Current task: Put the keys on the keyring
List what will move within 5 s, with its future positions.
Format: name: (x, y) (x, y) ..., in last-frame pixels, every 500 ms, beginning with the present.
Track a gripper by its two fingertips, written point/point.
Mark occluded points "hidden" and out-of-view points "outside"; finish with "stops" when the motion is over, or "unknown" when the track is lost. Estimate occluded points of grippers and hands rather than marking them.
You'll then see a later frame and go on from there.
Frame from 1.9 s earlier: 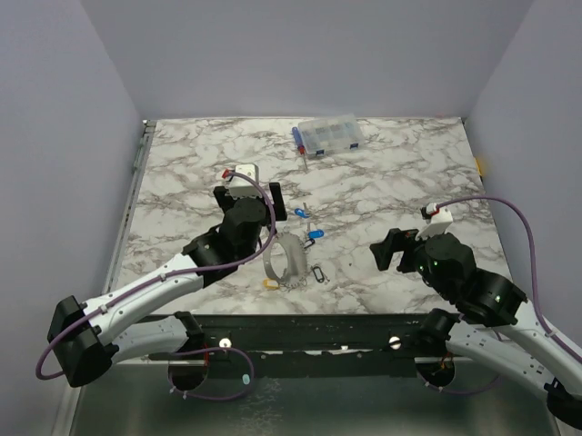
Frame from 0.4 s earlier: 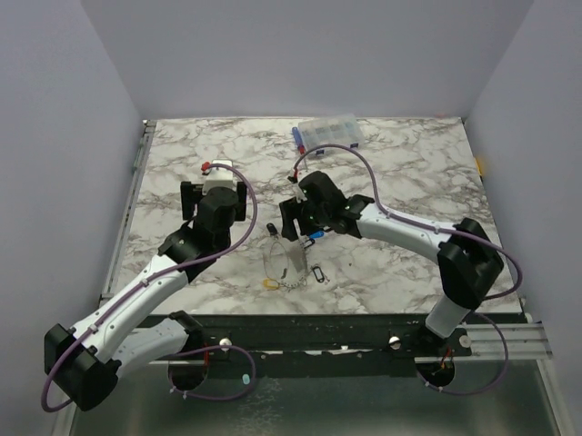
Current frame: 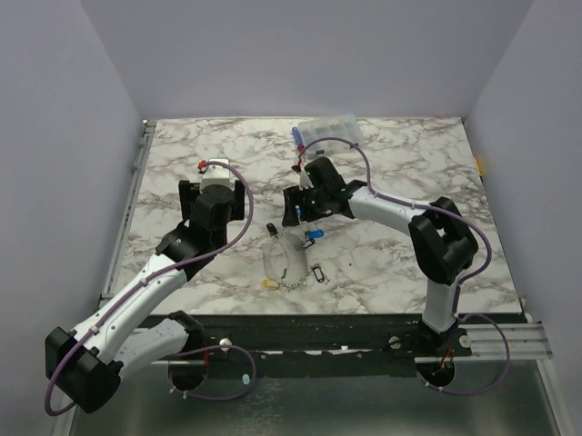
metal ring plate with keyrings: (285, 260) (285, 260) (284, 262) (284, 264) (284, 264) (286, 255) (298, 254) (318, 275) (319, 283) (320, 291) (325, 282)
key with yellow tag: (271, 284) (271, 284) (271, 287) (271, 289) (271, 289) (275, 290) (288, 285) (322, 298) (310, 295) (309, 320) (329, 293)
key with black label tag: (318, 273) (318, 273) (318, 273) (318, 272) (318, 272) (314, 272) (306, 255) (312, 265) (317, 276) (325, 291) (342, 274)
key with black fob: (272, 230) (272, 230) (274, 229) (275, 228) (276, 229) hidden hidden hidden hidden (317, 278) (319, 277)
robot's left gripper: (196, 195)/(231, 195) (198, 194)/(232, 195) (199, 195)/(233, 195) (200, 195)/(234, 196) (201, 195)/(234, 196) (215, 193)/(243, 197) (243, 193)/(265, 205) (289, 223)/(297, 247) (320, 244)/(320, 259) (327, 250)/(326, 260) (329, 250)/(327, 266)
robot's right gripper: (283, 225)/(300, 220) (280, 232)/(292, 229) (280, 235)/(286, 234) (278, 234)/(284, 232) (281, 233)/(281, 233) (286, 218)/(286, 218) (305, 227)/(305, 227) (322, 242)/(322, 242) (327, 260)/(327, 260) (331, 262)/(331, 262) (332, 262)/(332, 262)

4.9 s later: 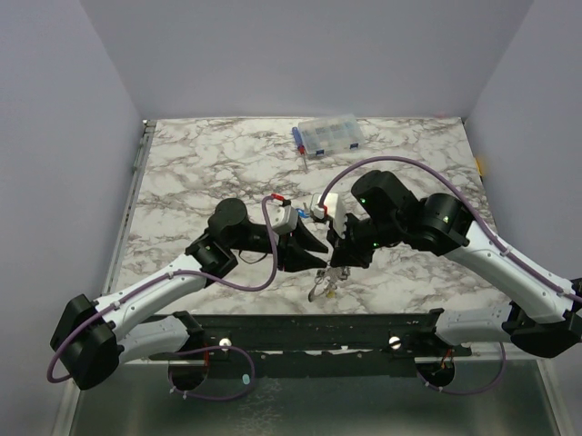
metal ring plate with keyrings: (325, 282) (327, 282) (327, 287) (327, 283) (320, 279) (305, 282) (297, 279) (294, 275) (293, 277) (291, 292) (289, 303)
key with yellow tag: (330, 293) (327, 293) (319, 308) (326, 304) (321, 300) (296, 311) (276, 306) (274, 293) (287, 289) hidden (323, 320)
key with black label tag: (343, 273) (338, 275) (320, 282) (316, 280) (314, 274) (299, 276) (292, 274) (293, 268) (302, 268) (286, 281) (257, 285)
key with black fob: (319, 277) hidden hidden (323, 271) (321, 271) (307, 270) hidden hidden hidden (314, 276) (313, 287)
robot's left gripper: (329, 251)/(327, 264) (329, 254)/(328, 265) (331, 264)/(331, 264) (326, 260)/(326, 260) (317, 257)/(317, 257) (308, 254)/(308, 254) (299, 249)/(299, 249) (300, 248)/(300, 248) (299, 248)/(299, 248) (298, 247)/(298, 247) (285, 226)/(289, 240)
robot's right gripper: (332, 263)/(332, 263) (332, 262)/(332, 262) (332, 264)/(332, 263) (326, 262)/(329, 240) (322, 256)/(325, 239) (310, 254)/(311, 242) (303, 254)/(303, 247) (308, 258)/(307, 242) (301, 249)/(301, 248) (303, 255)/(303, 243) (309, 241)/(315, 227)

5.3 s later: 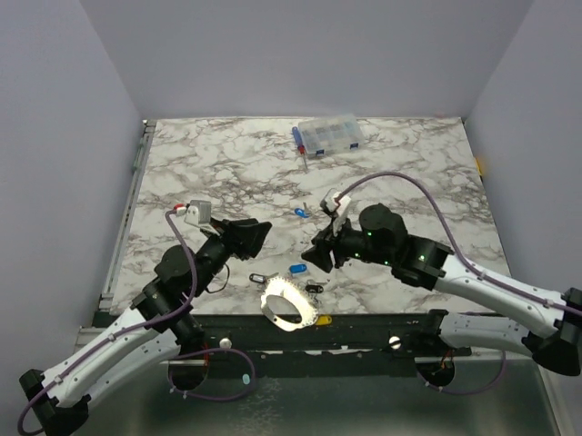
metal ring plate with keyrings: (289, 303) (289, 303) (289, 303) (289, 303) (289, 303) (289, 304) (291, 304) (299, 304) (302, 302) (306, 323) (290, 338)
key with yellow tag: (323, 320) (323, 320) (323, 320) (323, 320) (323, 320) (323, 320) (323, 320) (324, 321) (319, 324) (322, 342) (258, 343)
key with blue tag: (297, 268) hidden hidden hidden hidden hidden hidden hidden hidden (313, 321) (327, 321)
key with black label tag: (258, 278) (258, 278) (258, 278) (258, 278) (258, 278) (257, 279) (258, 279) (264, 281) (287, 282) (293, 311) (299, 312)
robot's left gripper: (258, 220)/(271, 223) (212, 223)/(231, 222) (195, 222)/(215, 220) (195, 223)/(215, 220) (194, 223)/(215, 220) (194, 223)/(215, 220) (194, 223)/(215, 220) (197, 223)/(218, 222) (235, 229)/(251, 239) (290, 254)/(294, 274) (284, 236)/(294, 252)
robot's right gripper: (302, 256)/(311, 242) (276, 272)/(289, 261) (260, 277)/(273, 270) (260, 279)/(270, 274) (259, 281)/(267, 277) (259, 285)/(267, 281) (265, 281)/(266, 281) (278, 275)/(278, 275) (298, 276)/(298, 276) (314, 290)/(314, 290) (323, 299)/(335, 288)

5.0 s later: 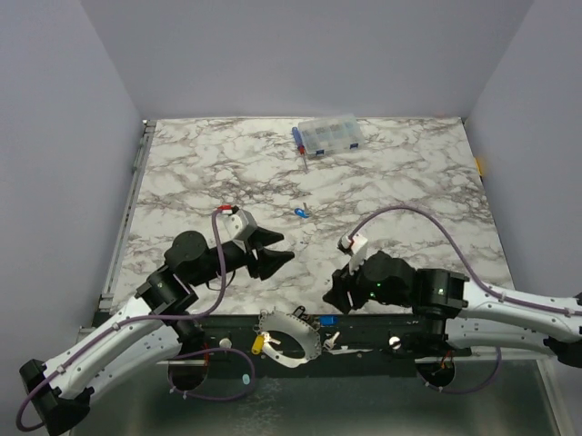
metal ring plate with keyrings: (290, 338) (290, 338) (290, 338) (288, 338) (283, 337) (279, 332) (277, 293) (281, 260) (289, 248) (299, 247) (304, 250)
key with yellow tag: (258, 343) (258, 343) (258, 343) (258, 343) (256, 342) (252, 338) (264, 303) (278, 268) (280, 254) (294, 262) (296, 266)
key with blue tag: (327, 321) hidden hidden hidden hidden hidden hidden hidden (309, 255) (325, 249) (329, 251)
key with black label tag: (299, 312) (299, 312) (299, 312) (298, 312) (296, 313) (296, 314) hidden hidden (310, 258) (323, 253) (322, 260)
robot's left gripper: (285, 237)/(295, 253) (270, 235)/(284, 246) (269, 234)/(284, 246) (269, 234)/(284, 246) (269, 234)/(284, 246) (272, 236)/(286, 248) (270, 235)/(284, 248) (234, 216)/(253, 225) (257, 224)/(280, 245) (273, 228)/(288, 261) (289, 231)/(297, 258)
robot's right gripper: (323, 297)/(335, 285) (315, 343)/(327, 329) (313, 351)/(321, 335) (311, 355)/(317, 342) (314, 352)/(315, 351) (309, 338)/(309, 337) (293, 286)/(293, 286) (283, 217)/(283, 217) (296, 234)/(296, 234) (309, 225)/(309, 224) (314, 232)/(314, 232)

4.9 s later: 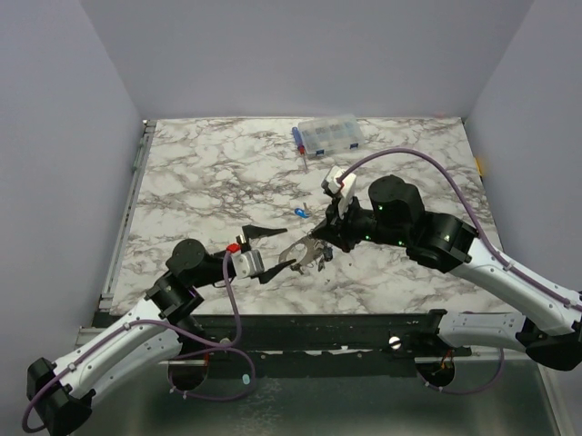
metal ring plate with keyrings: (304, 250) (305, 248) (305, 243) (308, 245) (308, 240) (294, 231) stops
key with yellow tag: (296, 266) (295, 265) hidden hidden (294, 252) (289, 248) stops
key with blue tag: (329, 252) (328, 249) (321, 256) hidden hidden (317, 229) hidden hidden hidden hidden hidden
key with black label tag: (322, 261) (323, 253) (325, 254) (315, 252) (316, 247) (315, 231) hidden hidden hidden hidden hidden
robot's left gripper: (288, 232)/(296, 259) (294, 229)/(300, 252) (301, 240)/(301, 242) (302, 244)/(302, 244) (303, 234)/(303, 234) (294, 217)/(294, 217) stops
robot's right gripper: (314, 231)/(314, 231) (314, 229)/(314, 229) (313, 233)/(313, 233) (312, 243)/(322, 227) (319, 249)/(327, 225) (301, 243)/(307, 214) (292, 234)/(295, 213) (292, 224)/(296, 203) (294, 215)/(298, 203) (294, 212)/(298, 201) (292, 220)/(293, 208)

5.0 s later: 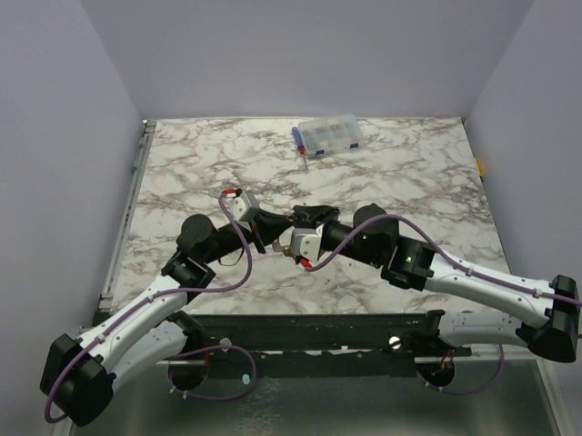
metal ring plate with keyrings: (292, 233) (289, 237) (290, 240) (287, 251) (308, 258) (301, 275) (300, 276) (304, 277) (307, 279) (309, 281) (306, 285)
key with yellow tag: (286, 251) (283, 253) (285, 254) (269, 262) (307, 282) (297, 300) (295, 305) (304, 304) (310, 305) (308, 308) (303, 311)
key with blue tag: hidden hidden hidden (305, 249) (314, 255) (309, 264) (302, 262) hidden hidden hidden hidden
key with black label tag: hidden hidden hidden (296, 258) (319, 257) (316, 270) (299, 285) (293, 279) (297, 275) (324, 290) (307, 280)
key with black fob: hidden hidden hidden hidden (312, 255) (307, 266) (299, 274) (307, 271) (315, 271) (316, 274) hidden
robot's left gripper: (295, 219)/(295, 219) (294, 223)/(294, 223) (295, 226)/(295, 226) (296, 225)/(299, 235) (294, 229)/(297, 245) (298, 242)/(299, 254) (299, 245)/(300, 261) (301, 257)/(301, 257) (304, 262)/(304, 262) (305, 266)/(305, 266) (305, 272)/(305, 272)
robot's right gripper: (291, 220)/(293, 208) (290, 219)/(290, 217) (294, 222)/(294, 222) (303, 232)/(303, 232) (310, 239)/(310, 239) (305, 252)/(305, 252) (304, 255)/(304, 255) (301, 254)/(301, 254) (303, 260)/(303, 260) (302, 263)/(302, 263) (304, 270)/(304, 270)

